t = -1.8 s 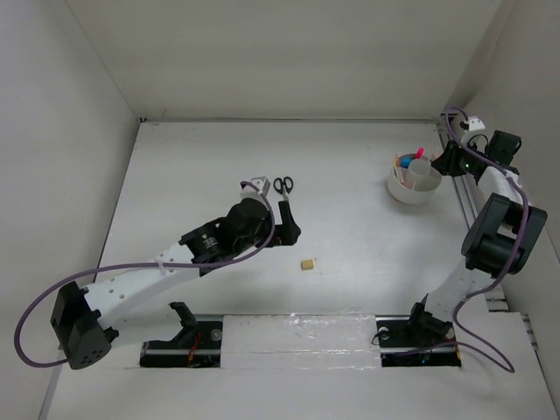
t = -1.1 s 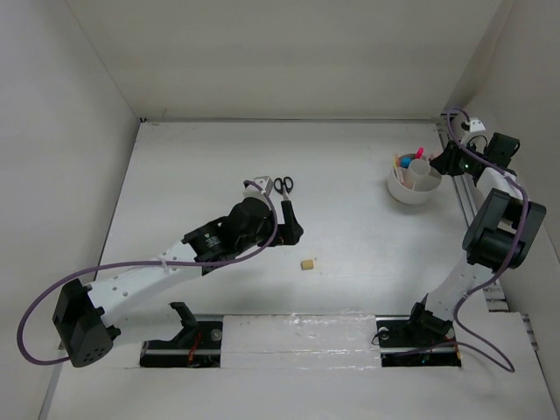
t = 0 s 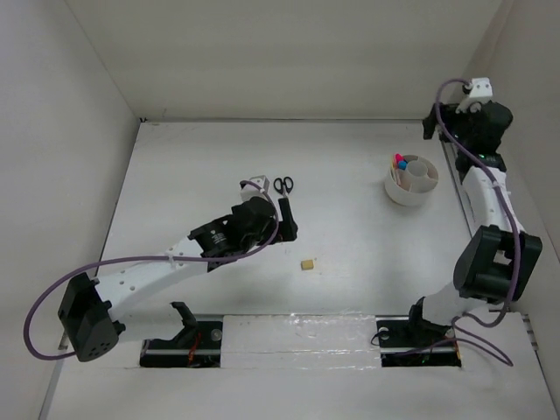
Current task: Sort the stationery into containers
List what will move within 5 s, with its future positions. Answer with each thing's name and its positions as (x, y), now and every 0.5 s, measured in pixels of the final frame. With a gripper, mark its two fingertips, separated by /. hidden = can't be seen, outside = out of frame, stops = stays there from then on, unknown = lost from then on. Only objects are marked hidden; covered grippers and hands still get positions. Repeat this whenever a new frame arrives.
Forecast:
robot's left gripper: (264, 229)/(296, 226) (256, 211)/(287, 201) (263, 213)/(294, 204) (283, 244)/(315, 245) (287, 262)/(316, 264) (293, 265)/(319, 262) (302, 263)/(309, 262) (312, 250)/(319, 248) (326, 202)/(334, 199) (329, 204)/(336, 200) (331, 202)/(339, 199)
robot's right gripper: (423, 119)/(454, 117) (357, 144)/(390, 141) (354, 203)/(386, 199) (346, 234)/(376, 229) (353, 233)/(382, 229) (354, 235)/(383, 230) (356, 235)/(385, 230) (348, 243)/(370, 235) (330, 235)/(346, 229) (324, 214)/(337, 209) (333, 203)/(342, 201)

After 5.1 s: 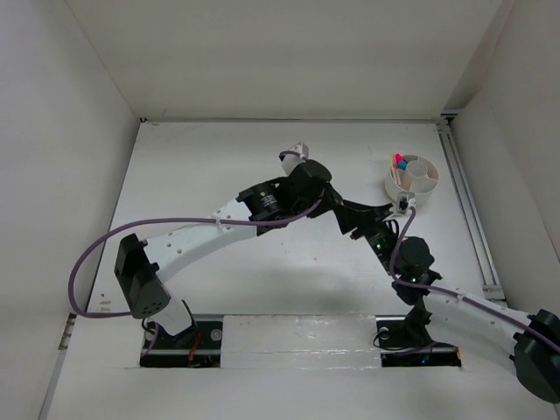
robot's left gripper: (332, 202)/(339, 199) (327, 201)/(346, 192) (271, 184)/(299, 166) (269, 193)/(299, 180) (267, 199)/(298, 187) (267, 199)/(298, 188) (268, 200)/(299, 189) (266, 199)/(297, 187) (266, 186)/(288, 176) (268, 192)/(285, 186) (263, 193)/(278, 186)
robot's right gripper: (332, 202)/(341, 200) (334, 195)/(336, 195) (422, 157)/(425, 159) (433, 184)/(435, 187) (427, 186)/(428, 189) (427, 184)/(428, 187) (423, 177)/(427, 190) (421, 159)/(429, 177) (362, 176)/(381, 180) (341, 198)/(359, 195) (340, 202)/(358, 199)

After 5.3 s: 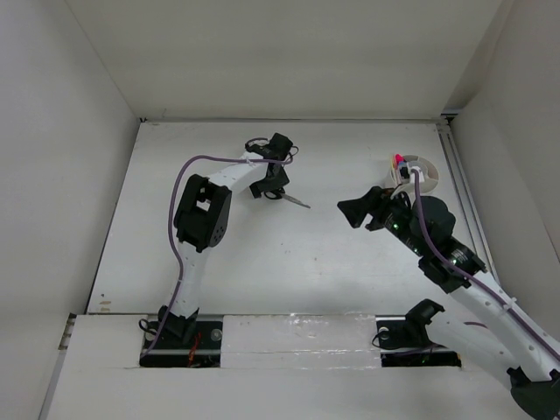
black-handled scissors: (284, 196) (283, 199) (283, 202) (286, 206) (289, 211) (289, 211) (290, 211) (297, 207) (315, 207) (321, 210) (368, 169)
robot's left gripper: (261, 195)/(277, 188) (268, 190)/(274, 187) (269, 188)/(276, 187) (278, 192)/(280, 191) (276, 190)/(277, 190) (269, 198)/(277, 197) (270, 203)/(277, 202) (274, 203)/(275, 203) (307, 196)/(308, 196) (308, 195)/(309, 196) (269, 189)/(302, 186)
robot's right gripper: (339, 202)/(357, 199) (335, 203)/(353, 201) (335, 209)/(352, 206) (319, 223)/(335, 220) (313, 223)/(327, 220) (313, 222)/(327, 219) (313, 220)/(328, 218) (314, 220)/(327, 217) (308, 218)/(319, 212) (310, 210)/(312, 210) (359, 163)/(361, 162)

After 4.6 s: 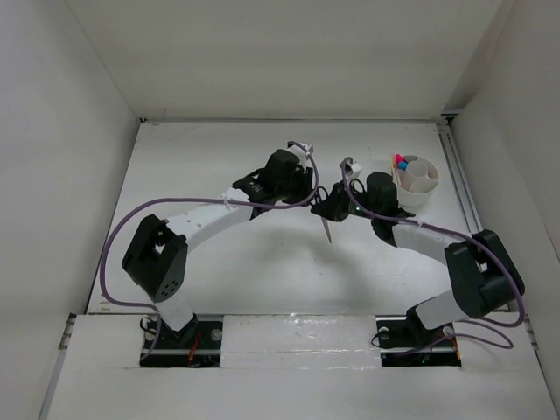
black-handled scissors: (322, 211) (377, 161) (429, 138) (433, 136) (427, 149) (422, 165) (420, 172) stops
robot's left gripper: (304, 194)/(312, 197) (267, 195)/(300, 194) (251, 225)/(283, 229) (257, 230)/(288, 235) (262, 231)/(292, 237) (262, 231)/(292, 237) (261, 230)/(292, 236) (238, 203)/(273, 197) (183, 191)/(220, 177) (173, 218)/(206, 205) (178, 217)/(211, 204)
robot's right gripper: (311, 209)/(312, 208) (367, 157)/(370, 156) (420, 130)/(423, 129) (428, 127)/(430, 127) (422, 140)/(424, 140) (414, 151)/(428, 152) (433, 127)/(458, 127) (414, 122)/(447, 128) (413, 201)/(448, 200) (436, 240)/(471, 234) (428, 240)/(463, 232)

